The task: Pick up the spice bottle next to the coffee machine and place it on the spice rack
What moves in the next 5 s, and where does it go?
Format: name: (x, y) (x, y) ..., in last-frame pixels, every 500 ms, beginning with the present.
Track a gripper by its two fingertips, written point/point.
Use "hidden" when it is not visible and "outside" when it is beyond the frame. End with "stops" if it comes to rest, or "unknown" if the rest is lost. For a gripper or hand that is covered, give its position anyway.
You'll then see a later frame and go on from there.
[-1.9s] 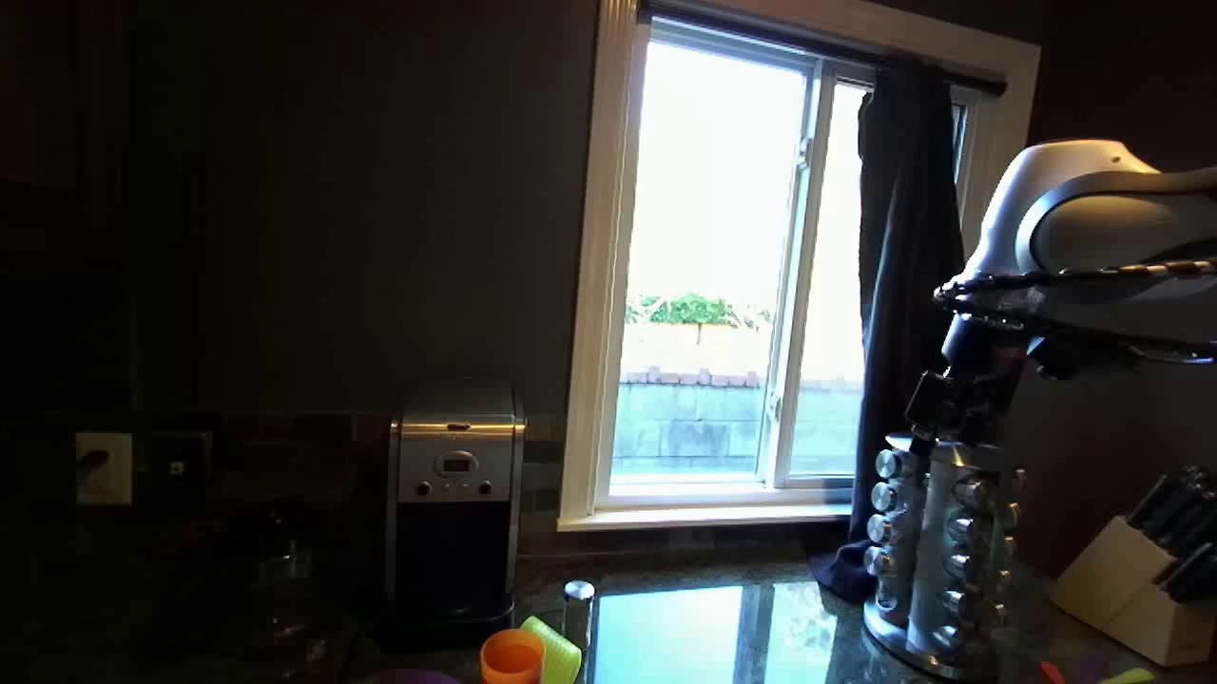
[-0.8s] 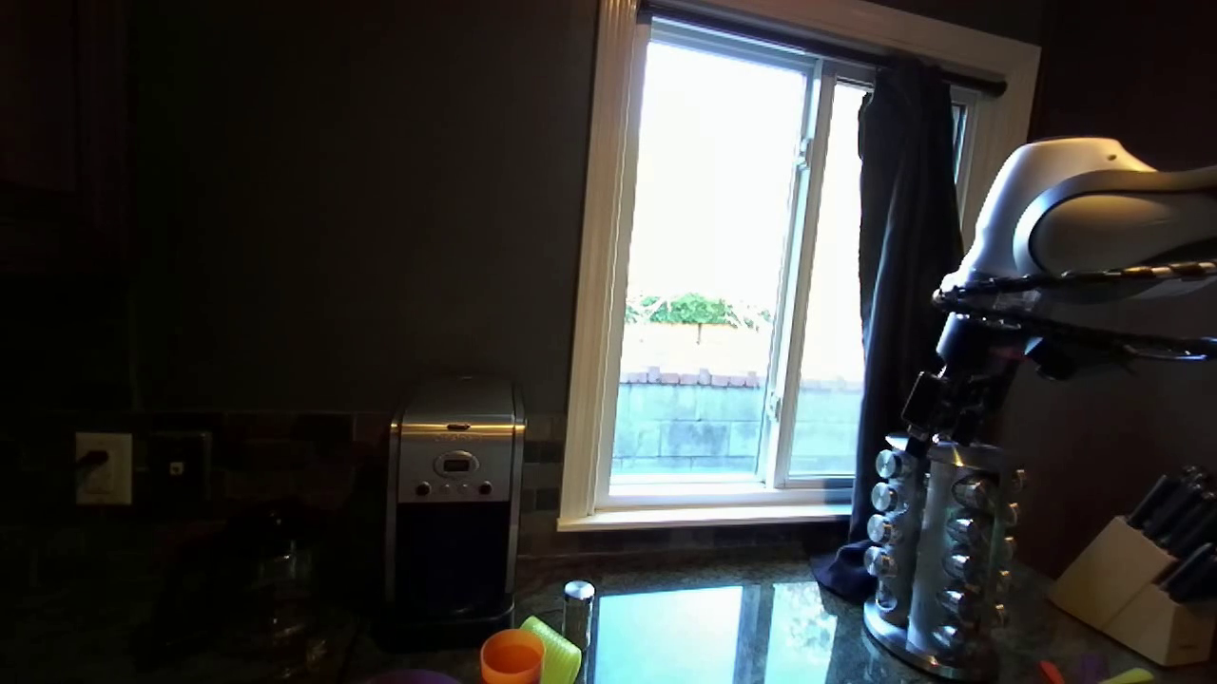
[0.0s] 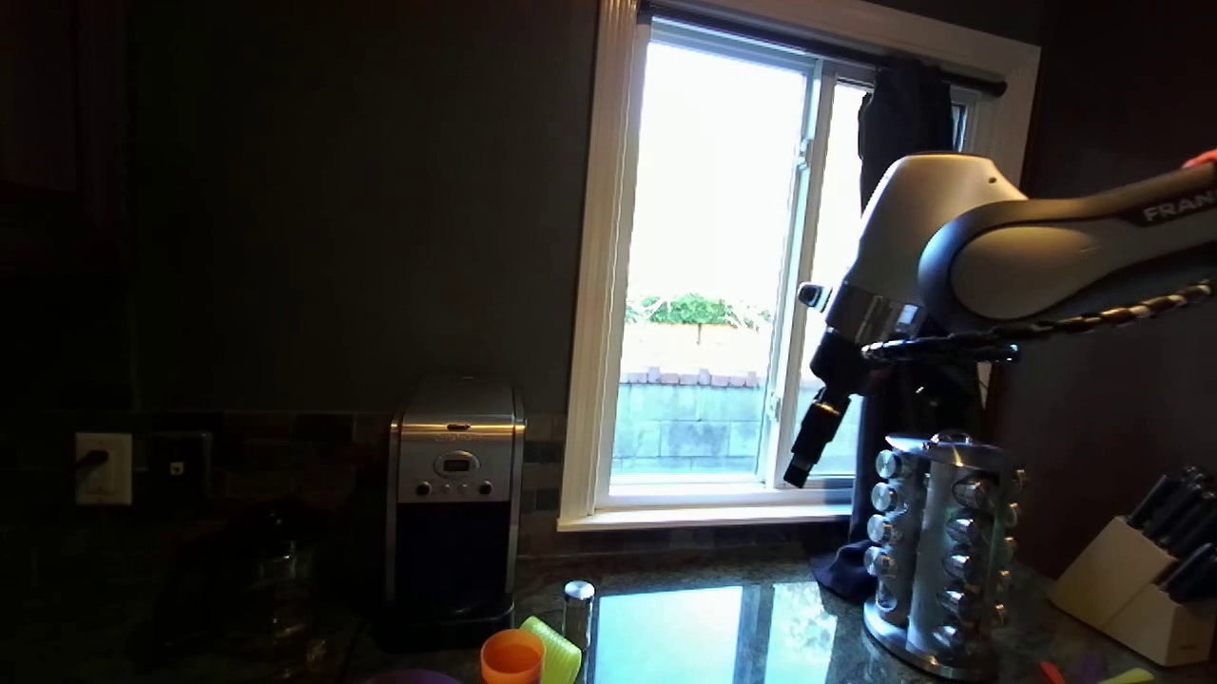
gripper: (812, 451)/(796, 482) (732, 460)/(723, 494) (654, 470)/(655, 508) (624, 493)/(628, 533) (621, 493)/(623, 532) (617, 496)/(620, 535) (592, 513)/(597, 552) (578, 530)/(582, 570) (579, 547)/(583, 586) (583, 562)/(587, 600) (579, 573)/(584, 608)

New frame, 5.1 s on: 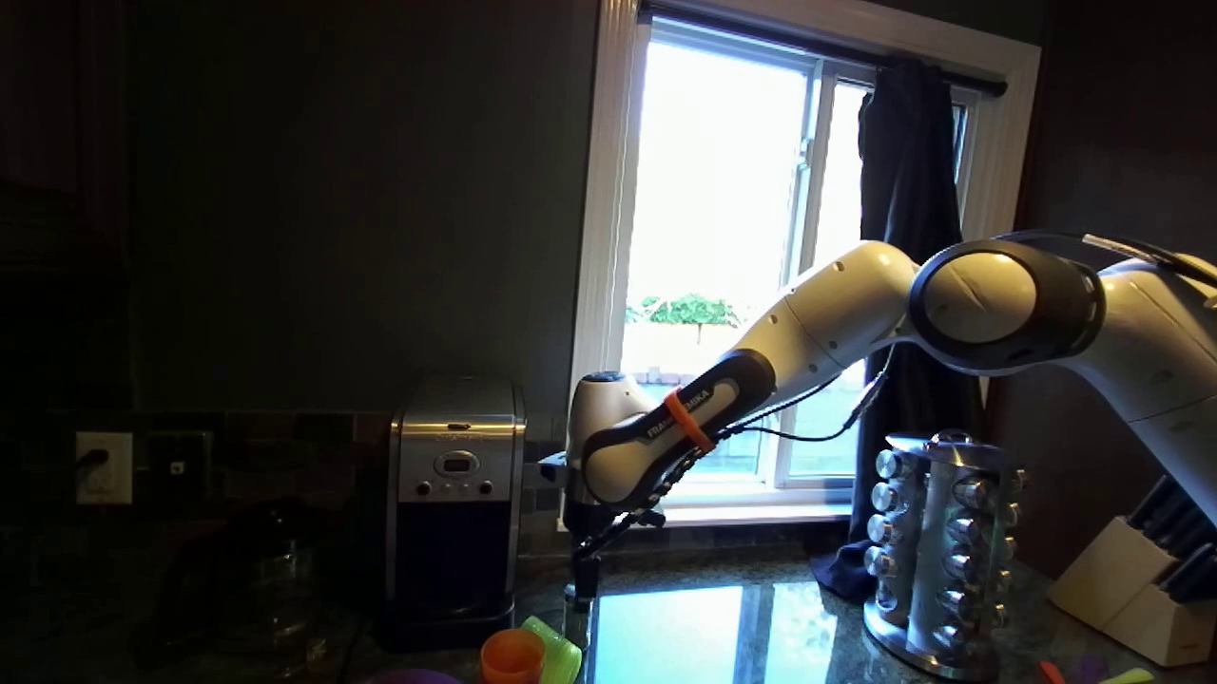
spice bottle with silver cap: (576, 616) (578, 616) (617, 592) (656, 574) (690, 570) (724, 566) (756, 565) (780, 568) (794, 573) (808, 579) (827, 584)
gripper: (579, 574)/(584, 609) (577, 589)/(580, 609) (599, 576)/(604, 596) (656, 554)/(666, 573) (701, 544)/(715, 561) (725, 550)/(739, 567) (736, 542)/(750, 559) (764, 557)/(777, 575) (776, 563)/(789, 580) (791, 566)/(803, 582) (808, 571)/(821, 587)

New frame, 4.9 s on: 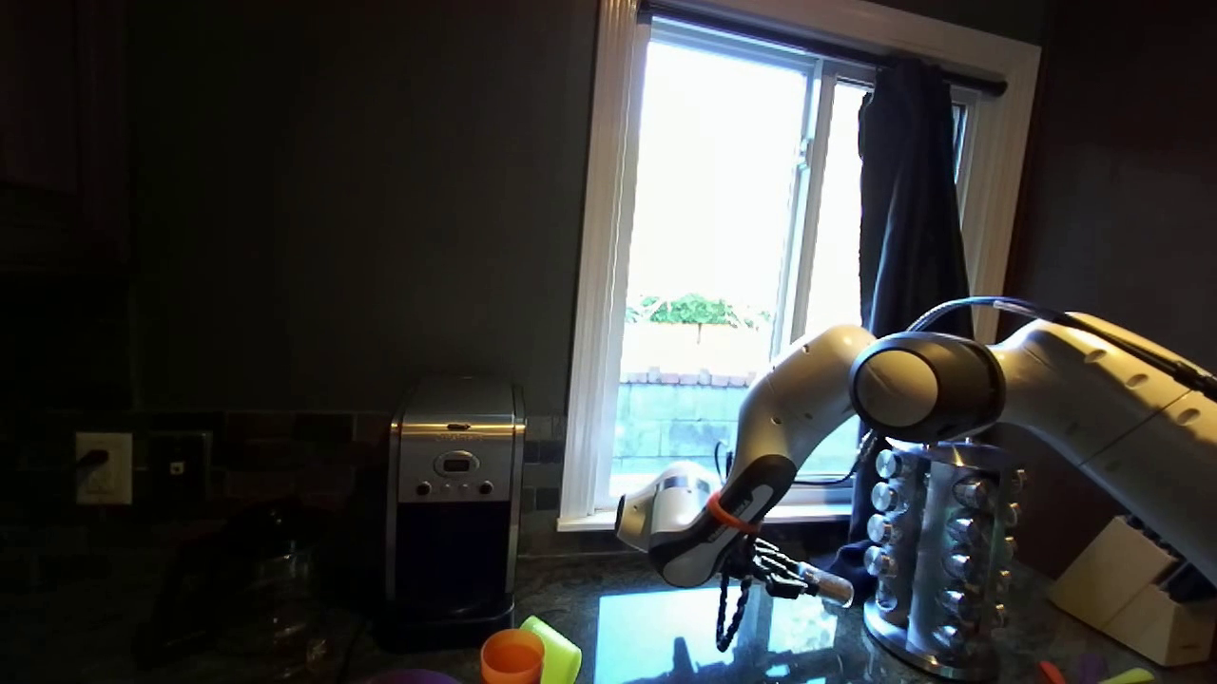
spice bottle with silver cap: (823, 583) (838, 587) (848, 587) (855, 587) (858, 587) stops
gripper: (804, 570)/(816, 586) (819, 573)/(831, 589) (829, 572)/(841, 588) (837, 576)/(849, 591) (841, 574)/(853, 589) stops

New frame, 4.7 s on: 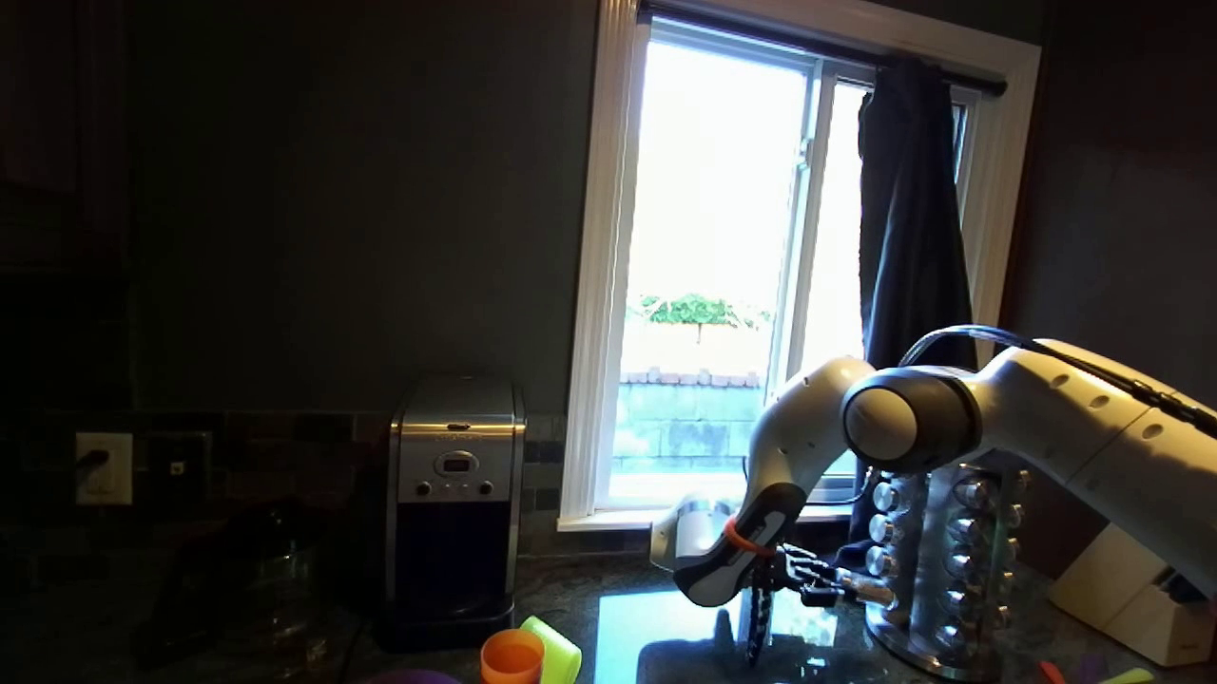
spice bottle with silver cap: (865, 589) (868, 587) (872, 586) (877, 585) (884, 585) (891, 585) stops
gripper: (845, 574)/(856, 591) (848, 575)/(860, 593) (851, 572)/(864, 588) (855, 573)/(868, 585) (867, 576)/(880, 585) (884, 581)/(895, 588) (875, 590)/(896, 603) (850, 590)/(877, 600) (832, 589)/(857, 592) (811, 595)/(831, 598) (817, 592)/(829, 600)

